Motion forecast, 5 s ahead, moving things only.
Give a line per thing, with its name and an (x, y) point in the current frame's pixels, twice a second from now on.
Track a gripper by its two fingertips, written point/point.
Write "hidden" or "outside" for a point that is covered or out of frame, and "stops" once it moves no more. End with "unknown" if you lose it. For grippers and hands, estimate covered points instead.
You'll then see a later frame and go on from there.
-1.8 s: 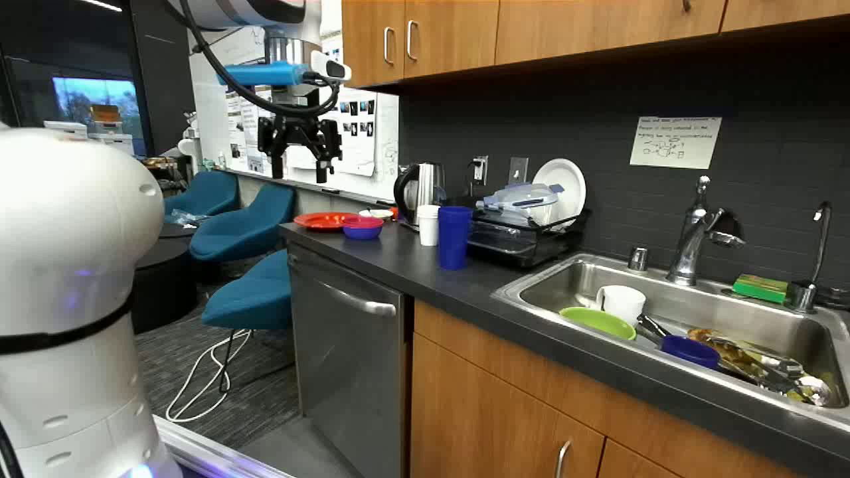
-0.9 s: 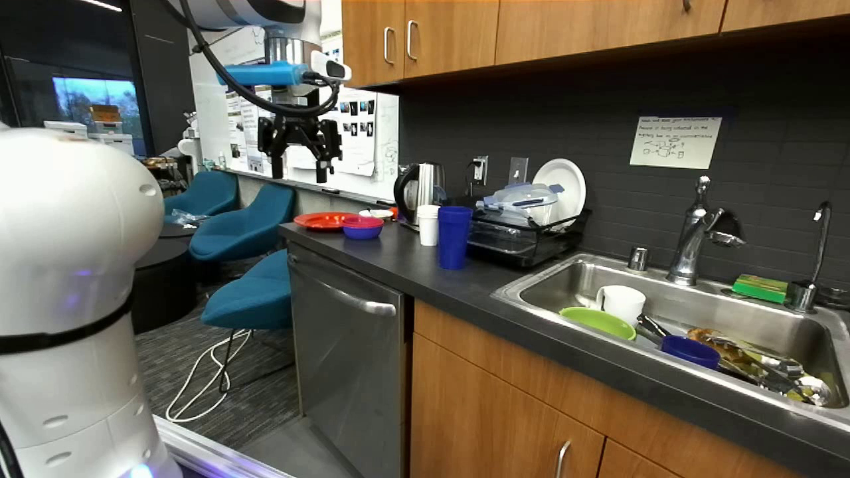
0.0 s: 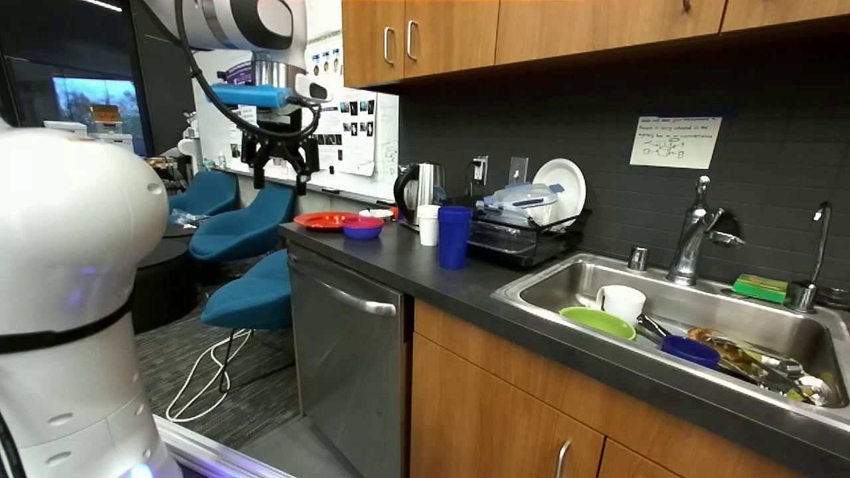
gripper: (302, 198)/(263, 191) (282, 224)/(247, 219) (289, 232)/(255, 231) (288, 234)/(256, 235) (297, 241)/(266, 242) (303, 246)/(270, 249) (305, 251)/(272, 254) (310, 260)/(278, 263) (320, 260)/(290, 263) (332, 265)/(302, 268) (331, 265)/(301, 268)

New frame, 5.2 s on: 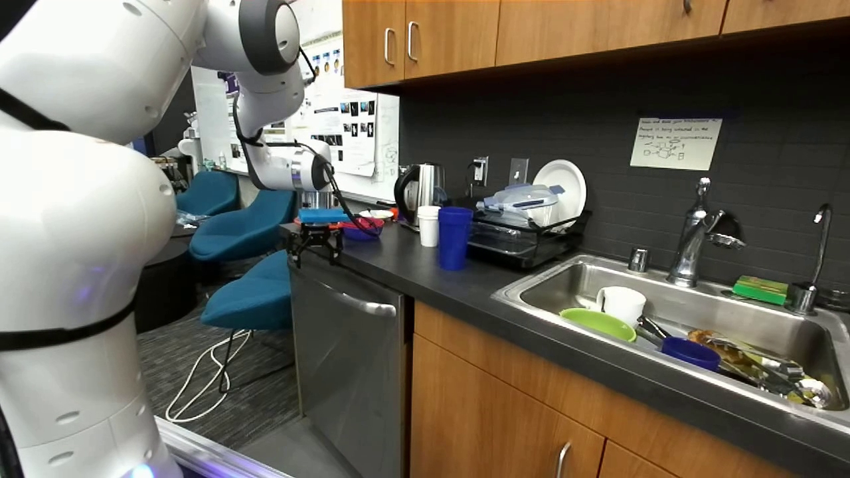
gripper: (330, 266)/(299, 269) (323, 268)/(292, 270) (303, 262)/(270, 266) (311, 263)/(280, 270) (320, 267)/(289, 275) (324, 275)/(294, 283) (325, 279)/(295, 287) (328, 282)/(299, 290) (328, 282)/(298, 290) (326, 282)/(297, 289) (322, 284)/(292, 291)

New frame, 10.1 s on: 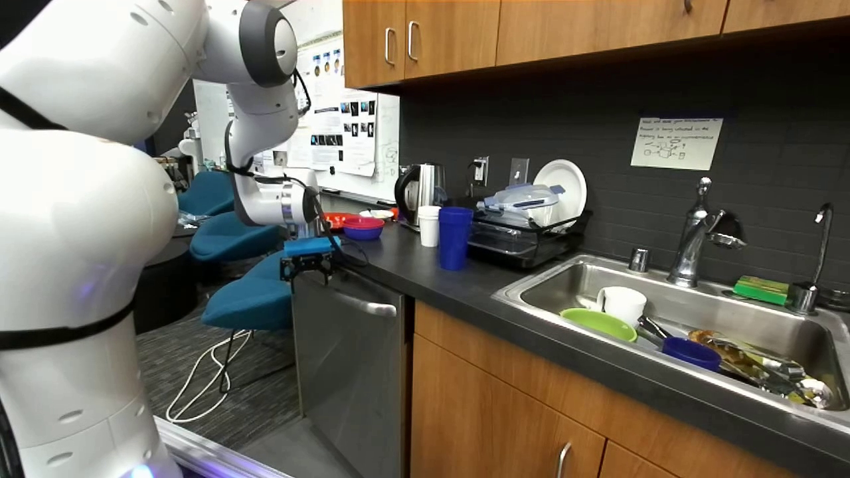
gripper: (325, 288)/(294, 293) (324, 289)/(293, 292) (325, 290)/(294, 295) (327, 298)/(299, 308) (327, 298)/(299, 308) (327, 298)/(299, 308) (324, 296)/(296, 306) (318, 295)/(289, 305) (312, 297)/(283, 307) (303, 301)/(273, 310) (298, 304)/(267, 313)

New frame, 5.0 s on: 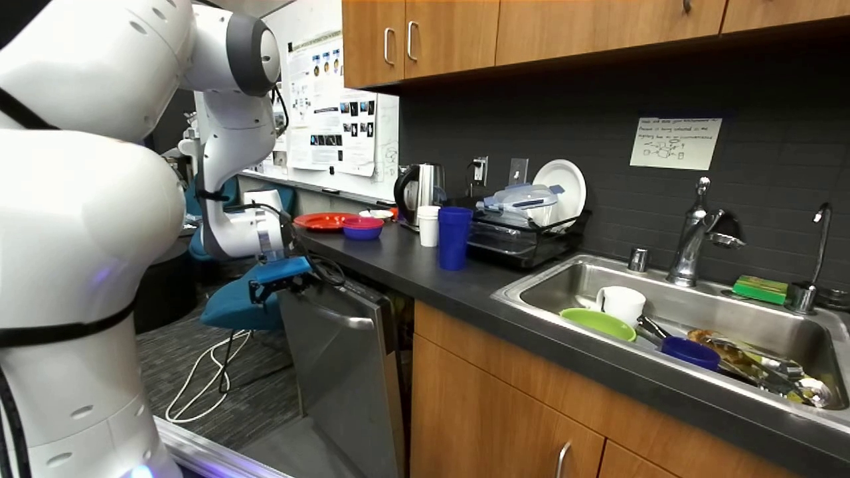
gripper: (298, 304)/(267, 313) (294, 307)/(263, 317) (288, 311)/(256, 321) (282, 315)/(250, 325) (281, 315)/(249, 327) (288, 312)/(258, 326) (294, 310)/(264, 326) (280, 308)/(251, 327) (271, 311)/(242, 331) (288, 300)/(261, 320) (303, 277)/(277, 300)

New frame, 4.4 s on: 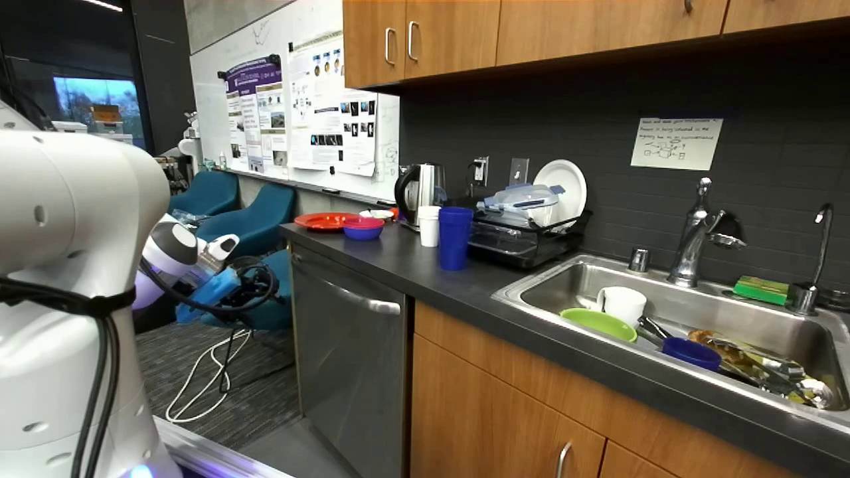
gripper: (282, 304)/(254, 324) (302, 281)/(276, 303) (309, 258)/(285, 282) (301, 255)/(277, 276) (300, 278)/(273, 295) (305, 277)/(277, 293) (302, 277)/(275, 293) (296, 254)/(268, 267) (295, 254)/(268, 267) (306, 267)/(279, 279) (317, 267)/(290, 280)

